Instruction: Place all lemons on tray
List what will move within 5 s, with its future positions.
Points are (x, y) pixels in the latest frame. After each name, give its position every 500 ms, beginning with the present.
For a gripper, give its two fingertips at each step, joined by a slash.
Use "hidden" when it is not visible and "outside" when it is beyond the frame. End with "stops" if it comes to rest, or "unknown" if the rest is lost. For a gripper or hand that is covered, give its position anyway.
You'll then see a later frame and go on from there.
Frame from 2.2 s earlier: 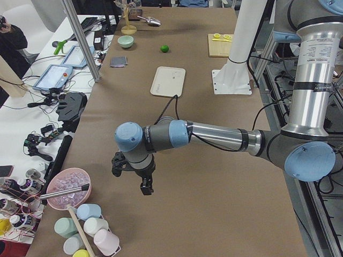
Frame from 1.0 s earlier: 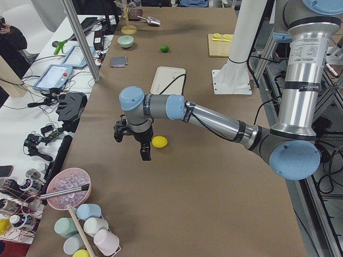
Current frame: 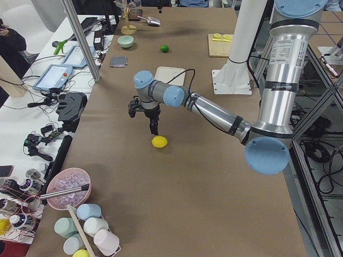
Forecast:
yellow lemon: (159, 142) (159, 142) (159, 142) (159, 142) (160, 141) (161, 141) (153, 134) (145, 123) (143, 106) (147, 92) (156, 82)
green lime: (165, 49) (165, 49) (165, 49) (165, 49) (165, 49) (165, 49) (165, 49) (165, 48) (163, 47) (161, 44) (158, 42)
robot's left gripper: (156, 135)/(157, 121) (156, 139)/(157, 126) (156, 146)/(157, 133) (157, 148)/(158, 136) (157, 147)/(158, 136) (158, 145)/(158, 137) (155, 143)/(155, 134) (141, 128)/(142, 120) (138, 109)/(138, 101) (145, 93)/(145, 86) (156, 85)/(154, 80)
robot's right gripper: (160, 13)/(161, 8) (157, 22)/(158, 17) (157, 32)/(157, 27) (158, 42)/(158, 37) (161, 47)/(161, 42) (162, 49)/(162, 44) (164, 50)/(164, 45) (166, 51)/(166, 46) (166, 50)/(166, 47) (161, 46)/(162, 43) (159, 45)/(159, 42)

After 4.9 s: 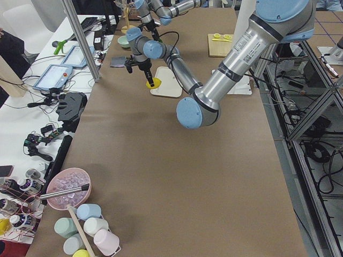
yellow lemon: (154, 83) (163, 80) (168, 79) (172, 79) (173, 81) stops
green lime: (158, 42) hidden hidden (156, 50) (156, 52) (157, 54) (161, 62) (164, 69) (165, 76) (164, 75) (162, 74)
robot's left gripper: (154, 86)/(152, 80) (163, 83)/(160, 78) (170, 80)/(166, 76) (175, 81)/(170, 77) (177, 82)/(169, 76) (172, 86)/(165, 79) (161, 111)/(157, 102) (155, 141)/(154, 128) (158, 164)/(159, 149) (160, 178)/(162, 161) (160, 194)/(162, 175)
robot's right gripper: (159, 45)/(160, 42) (157, 45)/(156, 43) (157, 48)/(156, 47) (159, 52)/(158, 51) (159, 54)/(157, 53) (161, 56)/(158, 56) (166, 64)/(162, 63) (166, 65)/(161, 63) (155, 53)/(151, 51) (149, 39)/(148, 36) (152, 28)/(152, 24)

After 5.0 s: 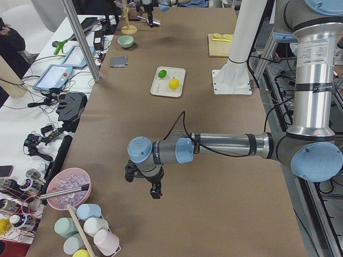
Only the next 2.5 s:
robot's left gripper: (160, 195)/(162, 175) (157, 204)/(159, 183) (156, 202)/(158, 181) (155, 201)/(156, 180) stops
robot's right gripper: (152, 27)/(153, 24) (165, 22)/(165, 18) (165, 11)/(167, 7) (165, 4)/outside stops

